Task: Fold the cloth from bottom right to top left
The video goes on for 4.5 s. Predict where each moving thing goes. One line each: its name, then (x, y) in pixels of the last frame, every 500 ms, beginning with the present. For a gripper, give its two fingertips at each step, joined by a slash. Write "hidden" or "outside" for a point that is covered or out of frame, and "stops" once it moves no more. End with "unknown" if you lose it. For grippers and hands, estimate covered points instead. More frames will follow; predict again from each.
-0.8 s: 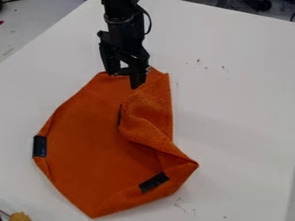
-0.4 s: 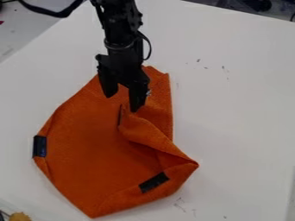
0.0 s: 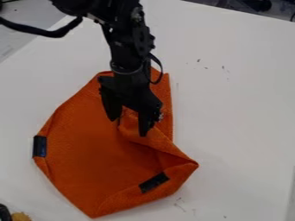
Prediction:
orange cloth: (113, 143) (113, 143) (113, 143) (113, 143) (113, 144) (112, 138) (109, 130) (106, 126) (105, 125) (105, 124)
black robot gripper: (113, 120)/(143, 136) (118, 140)/(149, 159) (123, 160)/(156, 181) (127, 178)/(160, 199) (131, 188)/(155, 202) (135, 173)/(146, 181) (121, 135)/(128, 141) (103, 110)/(111, 117) (96, 109)/(108, 118) (90, 108)/(106, 118)

